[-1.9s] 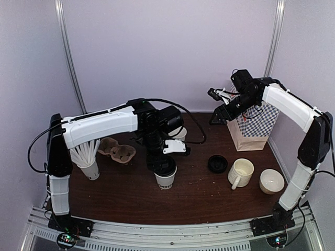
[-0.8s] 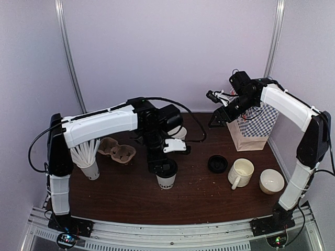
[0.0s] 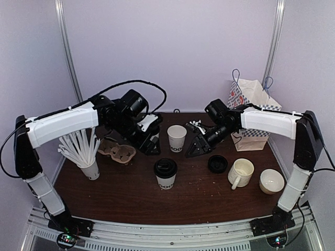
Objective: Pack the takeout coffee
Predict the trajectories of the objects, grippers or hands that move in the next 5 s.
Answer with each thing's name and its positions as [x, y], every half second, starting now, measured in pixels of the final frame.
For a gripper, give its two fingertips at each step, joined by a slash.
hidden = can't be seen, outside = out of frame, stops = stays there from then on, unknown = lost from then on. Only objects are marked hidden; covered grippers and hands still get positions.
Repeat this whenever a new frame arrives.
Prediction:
robot's left gripper: [146, 146]/[160, 153] [154, 153]/[166, 157] [155, 160]/[164, 163] [156, 162]/[164, 164] [155, 161]/[163, 164] [155, 161]/[163, 163] [155, 160]/[162, 162] [154, 161]/[161, 164] [149, 154]/[160, 159] [137, 132]/[151, 139] [121, 115]/[139, 122]
robot's right gripper: [186, 156]/[190, 156] [179, 161]/[182, 162] [176, 165]/[179, 166] [177, 167]/[179, 167] [176, 163]/[180, 161] [173, 172]/[177, 172] [170, 173]/[173, 175] [173, 174]/[175, 175] [174, 164]/[179, 163] [176, 154]/[180, 146] [166, 162]/[167, 147]

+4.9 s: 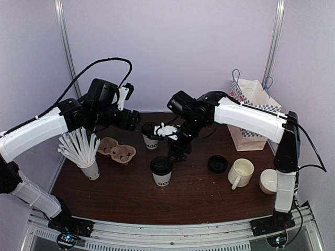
white paper coffee cup: [162, 174] [162, 175] [163, 175] [164, 175] [164, 175] [164, 175] [170, 170] [190, 151] [206, 134] stops
black plastic cup lid: [161, 165] [162, 166] [163, 166] [164, 166] [164, 166] [164, 166] [170, 161] [191, 141] [207, 125] stops
robot's left gripper: [123, 113]/[140, 119] [117, 116]/[135, 123] [116, 117]/[134, 123] [118, 118]/[136, 124] [119, 118]/[136, 125] [120, 120]/[138, 126] [121, 120]/[138, 127] [122, 120]/[139, 127] [123, 119]/[140, 126] [123, 121]/[140, 128] [127, 122]/[142, 129]
robot's right gripper: [169, 162]/[170, 147] [163, 168]/[163, 153] [163, 169]/[164, 154] [162, 172]/[163, 155] [162, 173]/[163, 156] [161, 172]/[162, 157] [165, 169]/[166, 155] [190, 150]/[194, 138] [201, 121]/[210, 113] [199, 128]/[210, 120] [207, 110]/[219, 101]

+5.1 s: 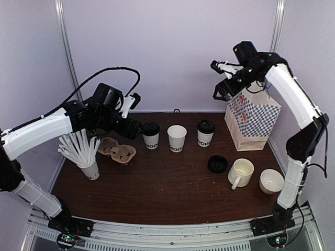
brown cardboard cup carrier: [116, 150] [116, 150] [116, 150] [116, 150] [116, 150] [116, 150] [118, 151] [126, 155] [129, 156] [130, 156] [135, 165]
blue checkered paper bag: [252, 115] [252, 115] [252, 115] [255, 113] [261, 112] [260, 113] [259, 111] [259, 112] [258, 112] [256, 114] [255, 116]
robot's left gripper: [129, 123]/[143, 130] [134, 127]/[147, 134] [136, 129]/[148, 136] [137, 134]/[147, 140] [128, 150]/[134, 155] [127, 152]/[130, 154] [127, 156]/[130, 159] [141, 160]/[143, 163] [151, 162]/[153, 165] [131, 161]/[132, 163] [152, 173]/[152, 175]
robot's right gripper: [215, 97]/[227, 89] [261, 84]/[275, 81] [263, 98]/[273, 97] [268, 94]/[268, 94] [272, 82]/[272, 82] [271, 85]/[271, 85] [270, 83]/[270, 83] [269, 83]/[269, 83] [268, 85]/[268, 85] [267, 87]/[267, 87] [266, 89]/[266, 89]

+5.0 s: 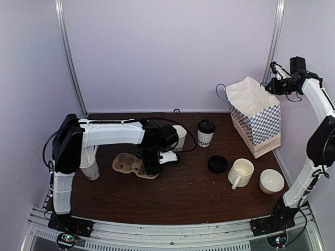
brown cardboard cup carrier: [136, 165] [136, 168] [136, 168] [136, 168] [136, 168] [136, 167] [138, 159] [140, 141] [135, 121] [120, 120] [111, 162]
blue checkered paper bag: [255, 117] [255, 117] [254, 117] [254, 117] [254, 117] [254, 117] [255, 113] [249, 99] [230, 99] [203, 129] [196, 142]
robot's left gripper: [153, 172]/[154, 174] [155, 165]/[157, 172] [132, 159]/[135, 167] [135, 161]/[136, 170] [134, 165]/[135, 173] [135, 166]/[135, 172] [136, 162]/[136, 167] [140, 143]/[141, 149] [131, 117]/[133, 124] [109, 85]/[112, 94] [116, 92]/[118, 101]
robot's right gripper: [266, 89]/[266, 89] [266, 90]/[266, 90] [265, 89]/[265, 89] [264, 90]/[264, 90] [263, 91]/[263, 91] [263, 92]/[263, 92] [264, 90]/[264, 90] [270, 69]/[270, 69] [252, 62]/[252, 62] [202, 99]/[202, 99] [193, 116]/[193, 116]

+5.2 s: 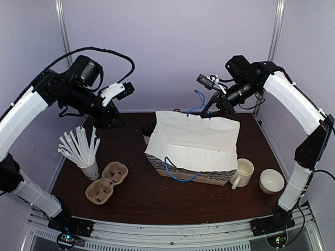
brown cardboard cup carrier: [107, 183] [107, 183] [107, 183] [107, 183] [107, 182] [108, 174] [119, 112] [157, 91] [184, 122] [187, 153] [184, 163]
blue checkered paper bag: [193, 148] [195, 150] [195, 151] [195, 151] [195, 151] [195, 151] [195, 152] [194, 155] [185, 164] [187, 165] [187, 165]
robot's left gripper: [121, 118]/[125, 126] [107, 159]/[115, 168] [107, 175]/[116, 182] [104, 180]/[112, 185] [104, 181]/[111, 186] [106, 177]/[111, 179] [121, 124]/[125, 127] [158, 95]/[160, 100] [184, 127]/[185, 133] [186, 157]/[187, 162] [179, 163]/[180, 169]
robot's right gripper: [201, 117]/[201, 117] [205, 120]/[205, 120] [206, 122]/[206, 122] [206, 122]/[206, 122] [206, 123]/[206, 123] [205, 124]/[205, 124] [205, 124]/[205, 124] [200, 125]/[200, 125] [192, 125]/[192, 125] [191, 128]/[190, 128] [191, 124]/[191, 125]

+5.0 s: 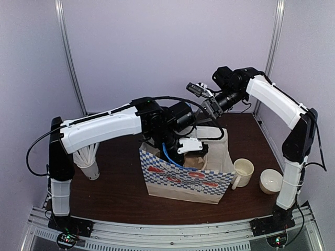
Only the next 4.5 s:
blue checkered paper bag: [187, 165] [188, 165] [187, 166] [187, 165] [187, 165] [187, 165] [187, 164] [184, 165] [167, 168] [153, 170]
robot's left gripper: [180, 164]/[180, 169] [180, 173]/[181, 179] [180, 172]/[180, 184] [178, 139]/[179, 154] [160, 110]/[165, 123] [152, 111]/[159, 121] [168, 115]/[172, 125] [172, 131]/[172, 131] [148, 143]/[148, 143] [132, 140]/[133, 147]
robot's right gripper: [192, 123]/[192, 123] [205, 112]/[205, 112] [206, 111]/[207, 110] [216, 109]/[218, 108] [218, 112]/[220, 110] [214, 120]/[213, 115] [213, 122]/[213, 116] [217, 117]/[217, 113] [203, 113]/[205, 110] [193, 115]/[200, 110]

